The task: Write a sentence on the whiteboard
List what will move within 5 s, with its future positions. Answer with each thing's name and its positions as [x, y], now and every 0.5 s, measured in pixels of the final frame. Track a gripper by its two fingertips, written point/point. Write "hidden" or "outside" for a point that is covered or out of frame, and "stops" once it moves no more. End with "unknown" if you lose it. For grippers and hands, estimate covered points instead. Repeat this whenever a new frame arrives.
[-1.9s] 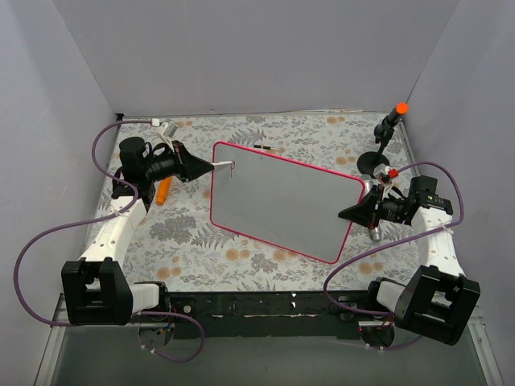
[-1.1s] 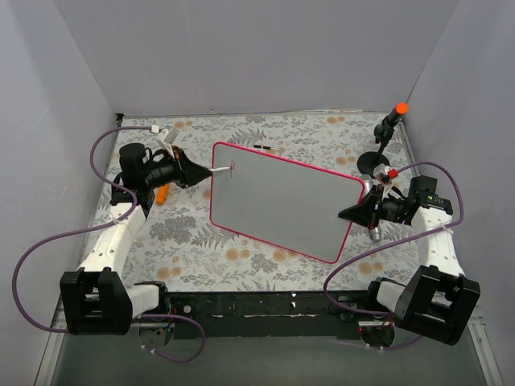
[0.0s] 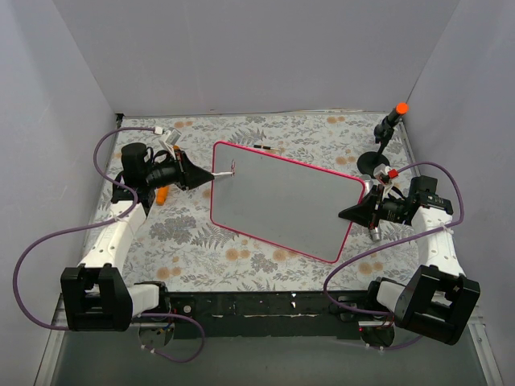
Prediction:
white marker with red tip: [218, 174] [219, 172] [228, 174] [223, 171] [223, 175] [225, 175] [227, 175] [236, 177] [232, 176] [230, 176] [235, 179]
robot's left gripper: [212, 175]/[214, 176] [213, 173]/[214, 174] [221, 174]/[222, 175] [216, 171]/[217, 171] [216, 175]/[217, 175] [220, 177]/[222, 177] [220, 175]/[222, 175] [230, 176]/[231, 177] [225, 173]/[226, 173] [223, 176]/[224, 176] [230, 180]/[231, 181]

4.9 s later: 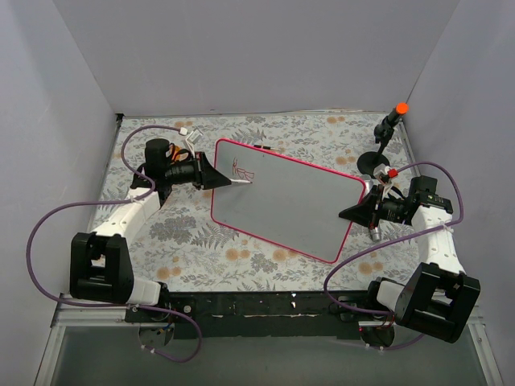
white marker with red tip: [236, 181] [233, 171] [236, 176] [248, 189] [248, 187] [245, 182] [245, 185] [244, 191] [243, 194] [246, 184] [249, 179]
robot's left gripper: [229, 181]/[230, 181] [226, 172]/[227, 172] [230, 179]/[232, 181] [246, 195]/[248, 196] [241, 187]/[244, 187] [241, 184]/[244, 185] [241, 185]/[244, 185] [239, 192]/[242, 193] [239, 197]/[242, 197] [242, 180]/[245, 181] [243, 181]/[246, 181]

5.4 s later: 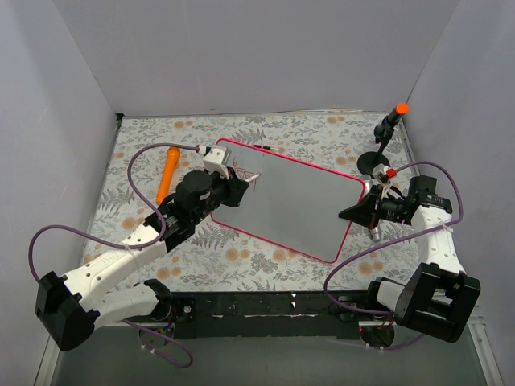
white marker with red tip: [249, 179] [250, 182] [242, 181] [235, 176] [232, 188] [233, 197] [238, 201] [246, 208] [250, 213] [253, 215] [254, 215]
robot's left gripper: [244, 181]/[247, 182] [245, 184]/[248, 184] [239, 183]/[242, 184] [229, 176]/[232, 176] [228, 191]/[231, 192] [228, 199]/[230, 200] [232, 204]/[234, 204] [241, 211]/[243, 212] [243, 216]/[244, 216] [249, 219]/[251, 219] [247, 216]/[249, 217]

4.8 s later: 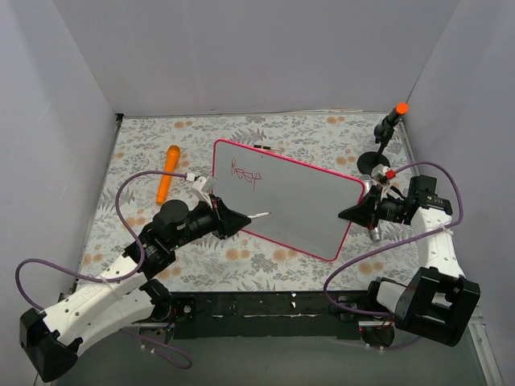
white marker with red tip: [254, 216] [252, 213] [250, 212] [250, 211] [255, 211] [261, 211] [257, 210] [253, 210] [256, 204] [260, 195] [259, 188]
robot's left gripper: [248, 217]/[250, 218] [245, 215]/[247, 215] [244, 215]/[246, 215] [243, 214]/[245, 214] [250, 213]/[252, 214] [255, 213]/[257, 214] [250, 211]/[252, 212] [246, 212]/[248, 213] [249, 206]/[251, 206] [254, 193]/[256, 194] [254, 191]/[256, 191]

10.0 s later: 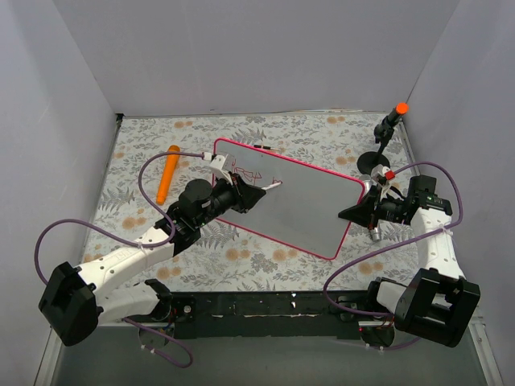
white marker with red tip: [268, 187] [266, 196] [262, 190] [256, 195] [262, 200] [269, 196] [270, 190] [271, 189] [273, 190] [272, 193] [272, 187]
robot's left gripper: [262, 189]/[264, 190] [260, 197]/[262, 198] [256, 192]/[258, 193] [247, 200]/[249, 201] [257, 205]/[259, 206] [264, 197]/[266, 198] [264, 192]/[267, 193] [266, 190]/[268, 191] [268, 191]/[270, 192] [266, 196]/[268, 197] [266, 187]/[269, 188]

